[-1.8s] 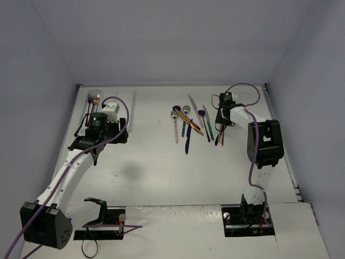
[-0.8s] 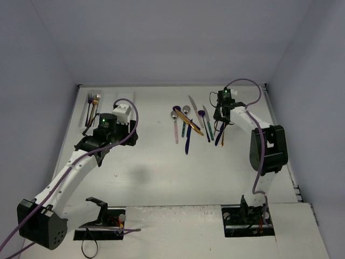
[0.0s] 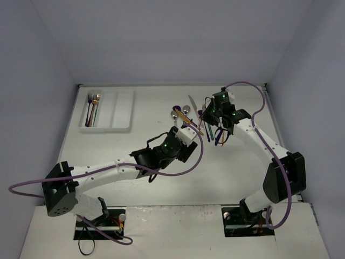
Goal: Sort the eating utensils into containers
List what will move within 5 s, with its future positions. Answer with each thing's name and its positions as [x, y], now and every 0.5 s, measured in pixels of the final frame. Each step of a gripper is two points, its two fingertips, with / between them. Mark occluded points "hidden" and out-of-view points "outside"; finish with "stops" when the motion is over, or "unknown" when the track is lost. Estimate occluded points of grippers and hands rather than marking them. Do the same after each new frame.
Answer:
pink-handled fork: [202, 120] [196, 120] [194, 120] [193, 120] [191, 120] [189, 120] [153, 110] [114, 106] [97, 108] [88, 111] [92, 110]
robot's left gripper: [179, 138]/[190, 147] [186, 134]/[197, 144] [182, 134]/[191, 140] [184, 137]/[188, 139] [180, 137]/[183, 139] [176, 140]/[179, 141] [149, 126]/[151, 127] [106, 116]/[108, 115] [89, 116]/[90, 114] [86, 109]/[87, 107] [86, 117]/[90, 109]
robot's right gripper: [200, 117]/[202, 118] [189, 119]/[191, 120] [189, 121]/[191, 122] [189, 121]/[190, 122] [187, 121]/[190, 123] [182, 115]/[197, 124] [217, 105]/[232, 115] [218, 115]/[233, 124] [217, 119]/[233, 127] stops

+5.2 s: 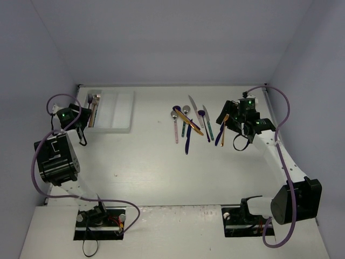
pink-handled spoon: [175, 126] [175, 126] [175, 126] [175, 126] [173, 127] [169, 129] [142, 114] [126, 109] [126, 112] stops
robot's left gripper: [85, 120]/[90, 110] [78, 123]/[87, 112] [109, 113]/[123, 108] [154, 128]/[168, 128] [167, 128]/[180, 129] [167, 130]/[170, 130] [141, 116]/[144, 116] [123, 111]/[126, 111] [118, 106]/[129, 106] [110, 109]/[123, 108] [113, 126]/[126, 125]
robot's right gripper: [218, 120]/[234, 127] [219, 121]/[236, 128] [219, 128]/[234, 132] [220, 130]/[235, 134] [219, 132]/[234, 137] [218, 132]/[233, 137] [218, 132]/[233, 137] [218, 133]/[233, 138] [218, 136]/[232, 140] [221, 134]/[227, 136] [223, 137]/[227, 138]

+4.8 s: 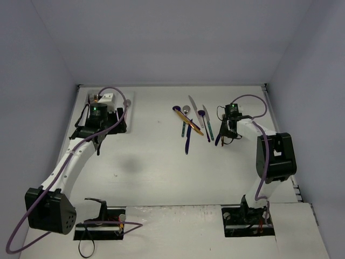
gold spoon: [224, 129] [224, 129] [225, 127] [227, 122] [205, 118] [187, 117] [183, 114] [159, 112] [133, 110] [123, 106] [128, 113]
robot's left gripper: [112, 126]/[125, 125] [113, 126]/[126, 125] [113, 126]/[126, 125] [117, 125]/[130, 125] [160, 129]/[170, 131] [180, 138]/[189, 140] [184, 135]/[185, 136] [173, 136]/[175, 136] [135, 124]/[137, 124] [125, 116]/[126, 115] [124, 127]/[128, 124]
robot's right gripper: [223, 135]/[228, 136] [223, 136]/[227, 137] [226, 128]/[227, 129] [227, 126]/[228, 127] [202, 116]/[203, 117] [186, 122]/[187, 123] [184, 120]/[185, 120] [181, 117]/[190, 120] [203, 116]/[214, 120] [206, 119]/[217, 123] [207, 121]/[218, 124]

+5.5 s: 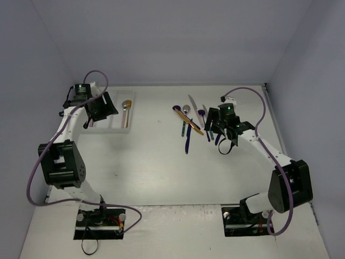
purple spoon: [205, 125] [205, 125] [205, 125] [205, 122] [203, 119] [195, 116] [194, 116] [193, 117] [153, 111] [131, 108] [124, 111]
robot's left gripper: [107, 118]/[118, 113] [95, 120]/[110, 117] [98, 121]/[113, 118] [100, 121]/[115, 118] [124, 118]/[138, 117] [173, 128]/[186, 131] [188, 133]/[197, 135] [191, 135]/[193, 135] [159, 128]/[161, 127] [131, 115]/[132, 114] [126, 120]/[129, 118]
robot's right gripper: [206, 126]/[218, 128] [207, 121]/[213, 121] [203, 119]/[207, 119] [204, 119]/[205, 119] [201, 108]/[203, 108] [193, 105]/[194, 105] [194, 109]/[195, 110] [192, 110]/[196, 111] [198, 111]/[211, 115] [210, 113]/[223, 118] [212, 114]/[225, 119]

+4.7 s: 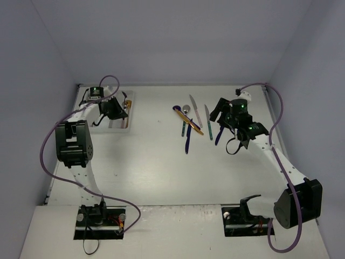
gold knife: [189, 122] [189, 122] [189, 122] [189, 122] [189, 122] [189, 123] [188, 125] [188, 127] stops
robot's left gripper: [127, 117]/[128, 116] [120, 123]/[128, 119] [99, 110]/[112, 106] [111, 129]/[125, 128] [111, 128]/[125, 127] [112, 128]/[126, 128] stops
robot's right gripper: [211, 114]/[225, 119] [211, 115]/[225, 119] [203, 120]/[215, 122] [192, 115]/[200, 115] [188, 116]/[195, 116] [185, 118]/[192, 117] [184, 119]/[188, 118] [183, 124]/[190, 122] [189, 119]/[195, 117] [190, 120]/[194, 118] [187, 123]/[190, 121]

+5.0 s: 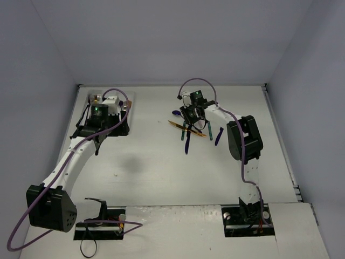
blue spoon: [186, 121] [186, 121] [183, 119] [179, 115] [176, 113] [174, 112] [163, 115] [125, 108] [122, 106] [126, 112] [128, 113]
robot's left gripper: [115, 129]/[128, 129] [115, 129]/[128, 129] [119, 128]/[132, 128] [158, 129]/[169, 130] [169, 134]/[178, 134] [175, 133]/[177, 134] [166, 136]/[167, 136] [130, 121]/[131, 121] [125, 116]/[126, 115] [118, 126]/[126, 120] [102, 113]/[114, 109]
robot's right gripper: [187, 123]/[190, 121] [186, 122]/[188, 122] [185, 111]/[186, 110] [175, 111]/[176, 111] [175, 114]/[177, 114] [173, 116]/[175, 116] [170, 116]/[183, 118] [198, 112]/[211, 116] [200, 114]/[214, 118] [201, 114]/[214, 118] [194, 117]/[206, 120]

